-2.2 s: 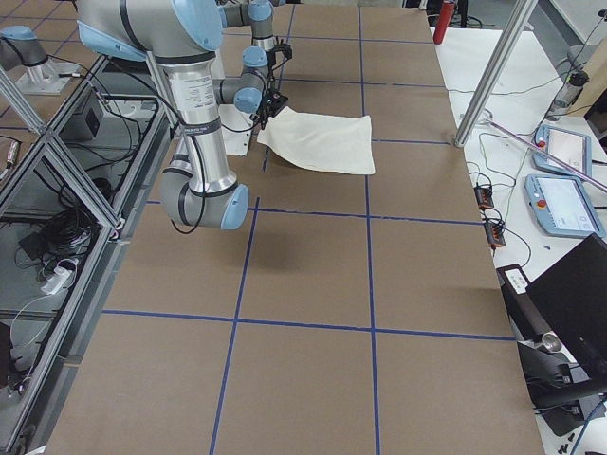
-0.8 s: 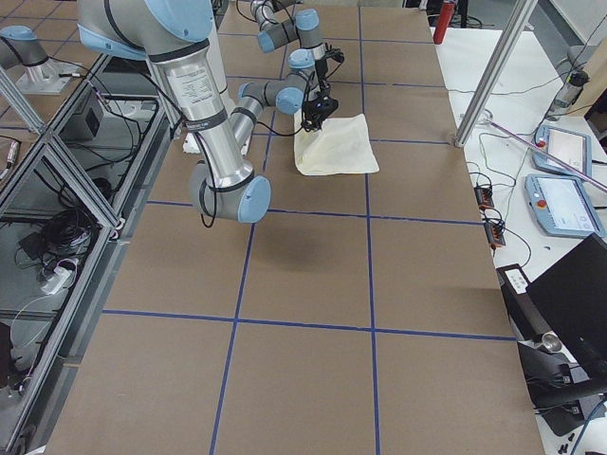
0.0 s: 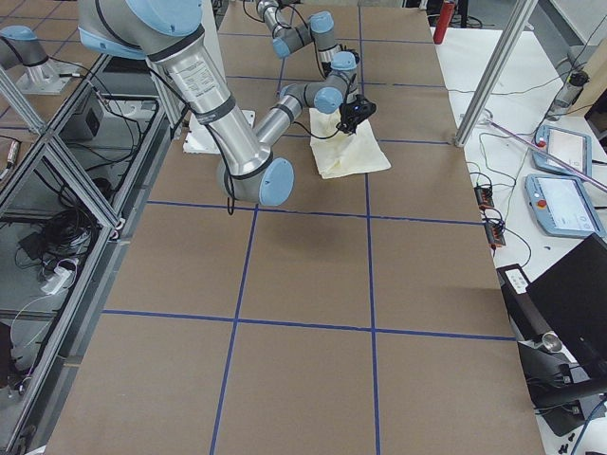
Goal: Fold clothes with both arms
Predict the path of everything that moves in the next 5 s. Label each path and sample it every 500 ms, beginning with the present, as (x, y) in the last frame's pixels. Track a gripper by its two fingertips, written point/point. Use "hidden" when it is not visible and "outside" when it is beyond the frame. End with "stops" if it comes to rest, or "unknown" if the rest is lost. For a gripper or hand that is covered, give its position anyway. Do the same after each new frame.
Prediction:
robot's left gripper: (342, 105)/(342, 105) (358, 103)/(358, 103) (365, 104)/(365, 104) (370, 101)/(371, 101) (375, 95)/(378, 98) (365, 81)/(371, 87) (361, 76)/(366, 80) (359, 71)/(364, 74) stops
robot's right gripper: (353, 136)/(352, 136) (366, 134)/(366, 134) (373, 137)/(371, 139) (387, 127)/(375, 139) (395, 125)/(381, 139) (379, 125)/(367, 139) (356, 132)/(347, 143) (353, 140)/(349, 152) (358, 146)/(357, 157) (363, 150)/(362, 161) (366, 144)/(365, 155)

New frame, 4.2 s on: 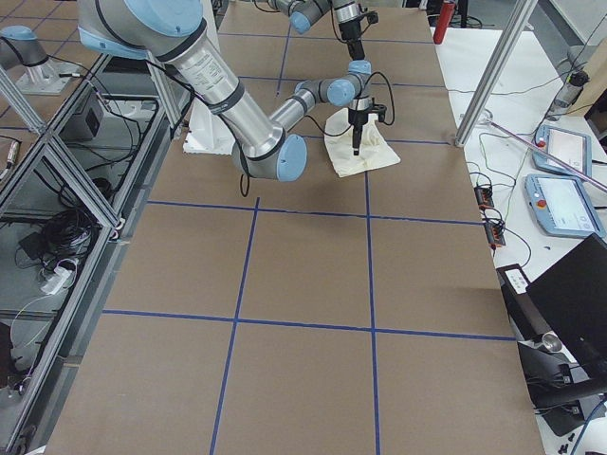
robot's left gripper: (358, 68)/(363, 71) (358, 68)/(362, 70) (357, 68)/(361, 71) (356, 67)/(360, 70) (356, 66)/(360, 69) (355, 67)/(359, 69) (354, 68)/(358, 70) (347, 77)/(351, 80) (329, 99)/(335, 101) (345, 106)/(350, 109) (351, 111)/(353, 113)
robot's right gripper: (360, 149)/(359, 160) (365, 149)/(364, 160) (366, 142)/(365, 154) (371, 147)/(370, 158) (372, 147)/(371, 158) (377, 150)/(377, 161) (393, 158)/(395, 169) (406, 143)/(408, 155) (403, 130)/(403, 145) (388, 130)/(387, 147) (387, 129)/(386, 146)

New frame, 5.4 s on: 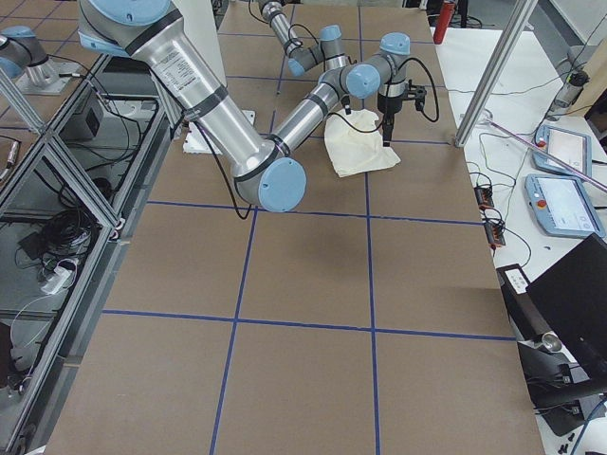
cream shirt: (358, 145) (357, 145) (357, 144) (357, 144) (357, 144) (357, 144) (354, 144) (351, 143) (347, 142) stops
robot's left gripper: (347, 113)/(348, 115) (341, 119)/(342, 121) (329, 122)/(328, 124) (317, 118)/(315, 119) (309, 121)/(306, 122) (329, 111)/(328, 112) (337, 116)/(336, 119) (329, 124)/(327, 126) (311, 129)/(307, 131) (297, 122)/(292, 122) (318, 101)/(314, 101)
robot's right gripper: (387, 129)/(386, 146) (387, 130)/(386, 147) (387, 132)/(386, 149) (387, 133)/(386, 150) (387, 135)/(386, 152) (387, 135)/(386, 152) (387, 135)/(385, 152) (387, 136)/(385, 153) (386, 138)/(385, 155) (385, 139)/(384, 155) (377, 143)/(375, 160)

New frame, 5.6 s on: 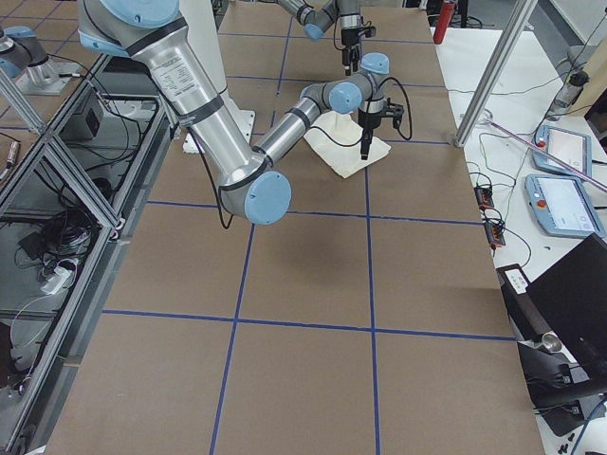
robot's left gripper: (354, 74)/(348, 77) (367, 58)/(360, 62) (369, 56)/(361, 61) (369, 56)/(361, 61) (369, 56)/(361, 61) (369, 56)/(361, 61) (369, 57)/(361, 62) (369, 57)/(361, 63) (372, 52)/(364, 57) (377, 29)/(369, 36) (373, 5)/(367, 14)
robot's right gripper: (367, 143)/(364, 160) (375, 134)/(370, 148) (373, 125)/(366, 138) (367, 124)/(360, 135) (364, 130)/(358, 138) (363, 135)/(363, 135) (372, 138)/(372, 138) (378, 141)/(377, 141) (386, 122)/(379, 131) (379, 139)/(373, 153) (372, 207)/(376, 229)

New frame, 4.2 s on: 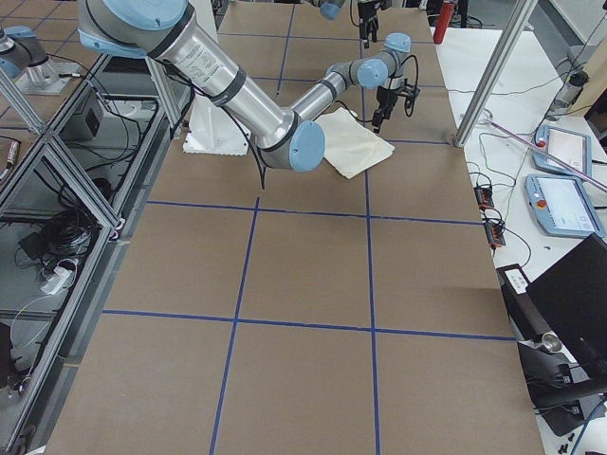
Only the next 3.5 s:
robot's left gripper: (374, 44)/(367, 50) (376, 19)/(369, 26) (366, 1)/(360, 10) outside outside stops
robot's right gripper: (386, 120)/(376, 132) (376, 165)/(374, 181) (366, 238)/(373, 264) (356, 277)/(365, 310) (356, 277)/(364, 312) (360, 286)/(368, 321) stops

